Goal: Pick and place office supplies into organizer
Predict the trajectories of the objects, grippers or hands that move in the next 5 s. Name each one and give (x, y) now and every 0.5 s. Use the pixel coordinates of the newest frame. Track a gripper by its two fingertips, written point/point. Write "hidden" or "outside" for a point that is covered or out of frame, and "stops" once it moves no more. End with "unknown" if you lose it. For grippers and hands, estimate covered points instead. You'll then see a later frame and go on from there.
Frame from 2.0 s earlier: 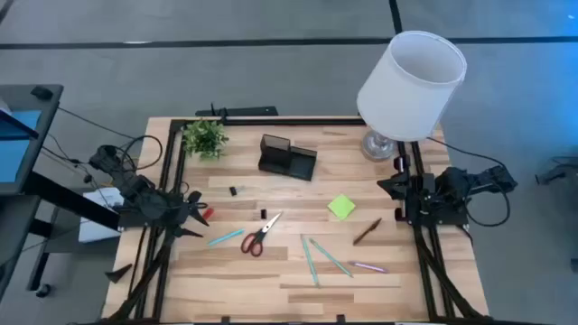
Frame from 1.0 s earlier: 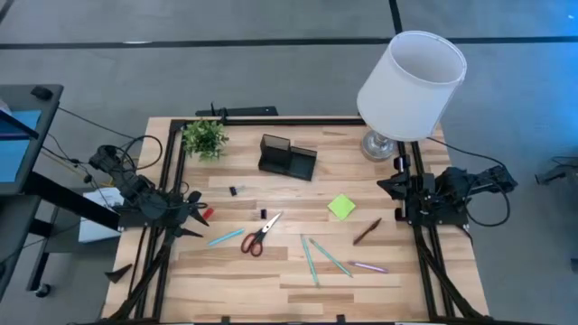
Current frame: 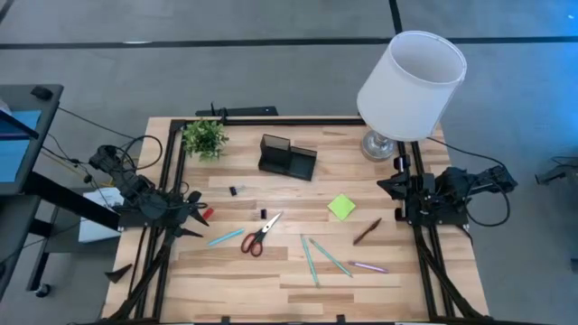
robot's left gripper: (208, 227)/(202, 237) (208, 227)/(202, 237) (208, 227)/(202, 237) (208, 226)/(203, 236) (215, 205)/(212, 215) (214, 200)/(212, 211) (215, 200)/(213, 210) (215, 190)/(214, 201) (214, 188)/(214, 198) stops
robot's right gripper: (377, 182)/(377, 182) (377, 182)/(377, 182) (377, 182)/(377, 182) (377, 182)/(377, 182) (377, 182)/(377, 182) (377, 182)/(377, 182) (379, 181)/(379, 181) (391, 179)/(391, 179) (364, 196)/(363, 192) (347, 234)/(345, 227) (349, 247)/(347, 241)

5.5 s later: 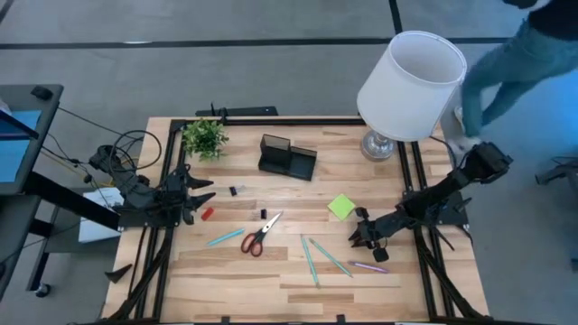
brown pen: (367, 232) (368, 235) (368, 236) (356, 228) (325, 196) (283, 144) (272, 138) (268, 137) (269, 141) hidden hidden
robot's right gripper: (352, 245)/(350, 240) (358, 243)/(355, 238) (355, 240)/(354, 237) (344, 230)/(344, 228) (307, 195)/(308, 193) (271, 135)/(272, 134) (256, 124)/(257, 122) (259, 124)/(260, 122) (256, 132)/(258, 130) (256, 133)/(259, 129) (239, 144)/(242, 140)

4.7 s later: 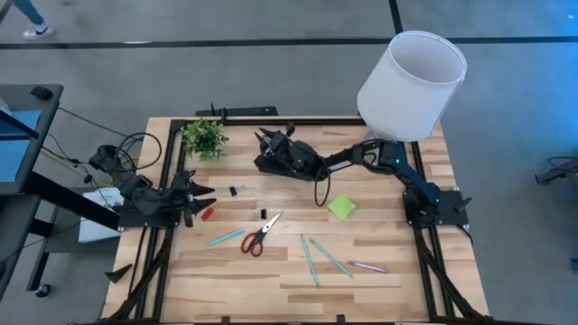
robot's left gripper: (215, 191)/(216, 200) (216, 198)/(216, 207) (219, 202)/(218, 211) (218, 189)/(218, 199) (219, 180)/(222, 191) (229, 186)/(233, 196) (240, 227)/(242, 236) (243, 234)/(246, 242) (243, 233)/(247, 241) (248, 235)/(252, 243) (242, 232)/(246, 240)
robot's right gripper: (254, 132)/(258, 128) (231, 175)/(233, 169) (239, 212)/(240, 206) (292, 202)/(294, 196) (321, 210)/(320, 203) (336, 184)/(337, 177) (330, 216)/(329, 210) (319, 223)/(319, 217) stops

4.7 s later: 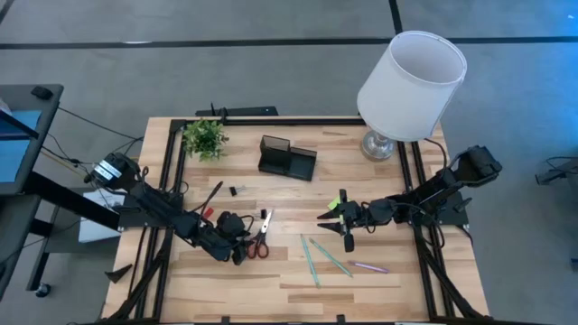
red-handled scissors: (261, 237) (261, 237) (261, 237) (262, 237) (256, 237) (256, 236) (260, 222) (258, 194) (250, 154) (251, 145) (263, 144)
robot's left gripper: (247, 234)/(251, 242) (243, 234)/(247, 243) (244, 240)/(248, 249) (246, 239)/(250, 247) (237, 228)/(242, 236) (239, 226)/(242, 230) (248, 219)/(248, 220) (245, 190)/(245, 191) (226, 146)/(226, 147) (233, 132)/(233, 132) (247, 125)/(247, 126)

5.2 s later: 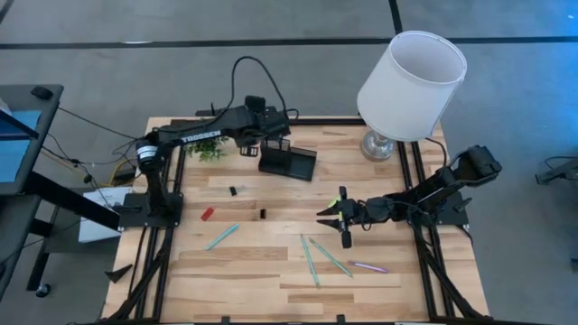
robot's left gripper: (252, 122)/(252, 123) (260, 127)/(259, 128) (264, 128)/(262, 132) (266, 125)/(264, 130) (260, 128)/(259, 134) (248, 135)/(249, 141) (231, 176)/(232, 182) (224, 203)/(225, 208) (231, 212)/(232, 217) stops

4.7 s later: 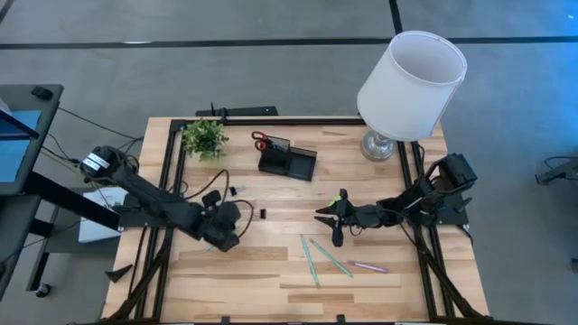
robot's left gripper: (235, 214)/(237, 218) (220, 215)/(223, 220) (215, 218)/(216, 223) (219, 230)/(220, 235) (224, 234)/(226, 239) (225, 230)/(227, 234) (228, 230)/(230, 234) (230, 226)/(232, 230) (230, 231)/(232, 235) stops
robot's right gripper: (314, 217)/(315, 212) (314, 218)/(315, 213) (313, 217)/(314, 212) (313, 217)/(314, 212) (313, 217)/(314, 212) (313, 217)/(314, 212) (313, 217)/(314, 212) (306, 195)/(307, 189) (297, 188)/(298, 183) (297, 196)/(298, 190) (297, 197)/(298, 191)

